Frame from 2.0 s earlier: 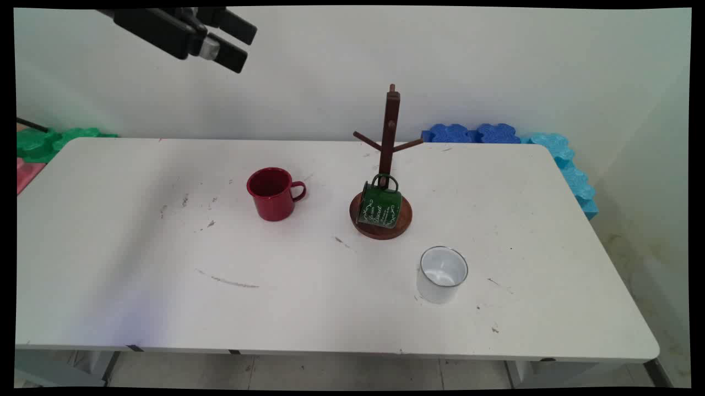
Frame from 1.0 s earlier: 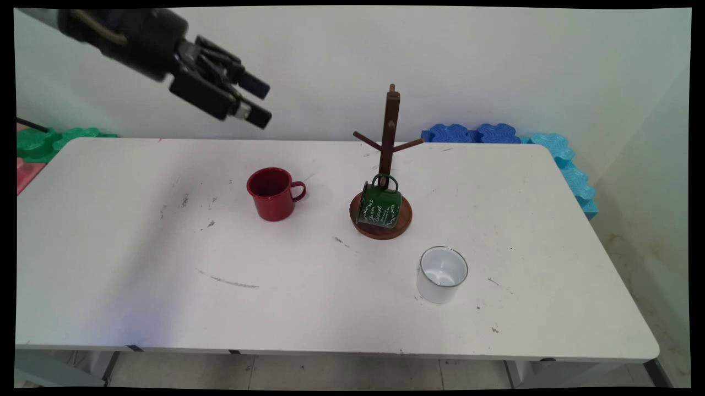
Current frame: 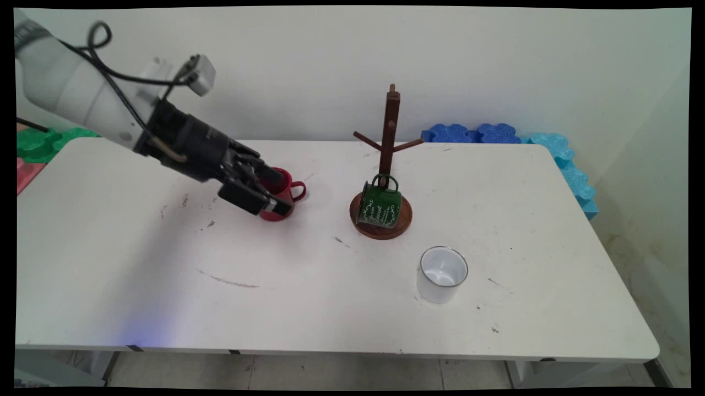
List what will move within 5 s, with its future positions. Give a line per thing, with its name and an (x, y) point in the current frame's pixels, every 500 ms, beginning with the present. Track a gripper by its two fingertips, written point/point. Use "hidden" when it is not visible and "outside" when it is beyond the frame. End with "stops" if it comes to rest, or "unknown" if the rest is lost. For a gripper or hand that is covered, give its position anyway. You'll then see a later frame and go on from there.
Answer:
black robot gripper: (290, 210)/(281, 180) (310, 211)/(299, 183) (331, 215)/(319, 188) (350, 221)/(338, 195) (362, 229)/(352, 203) (374, 233)/(365, 207) (383, 235)/(375, 209) (390, 232)/(382, 213) (390, 229)/(386, 220) stops

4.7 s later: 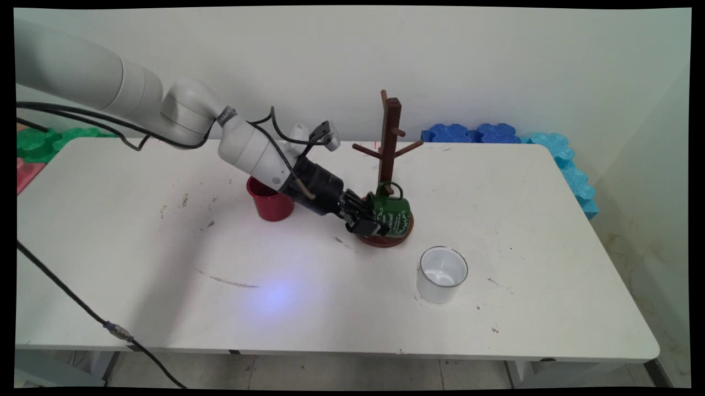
green patterned mug: (390, 213) (392, 211) (393, 209) (392, 214) (384, 222) (355, 217) (325, 212) (295, 214) (265, 220) (249, 227) (243, 235)
black robot gripper: (389, 231)/(387, 224) (391, 228)/(389, 221) (393, 224)/(391, 218) (390, 231)/(388, 224) (381, 241)/(380, 234) (349, 236)/(348, 230) (317, 232)/(317, 225) (286, 233)/(287, 226) (256, 238)/(257, 231) (240, 245)/(242, 238) (233, 254)/(235, 247)

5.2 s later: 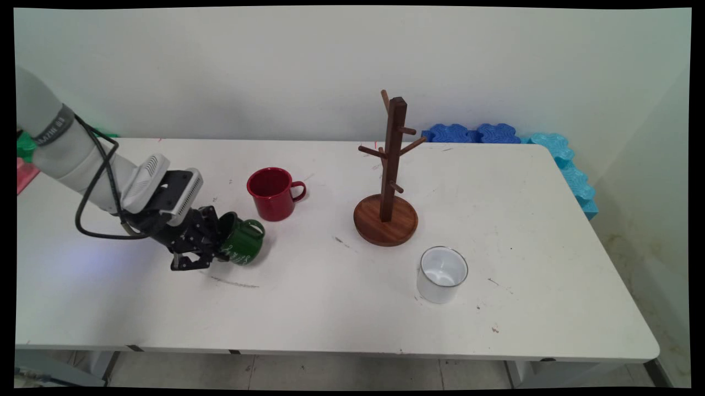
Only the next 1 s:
black robot gripper: (230, 257)/(232, 251) (232, 266)/(236, 255) (234, 274)/(240, 260)

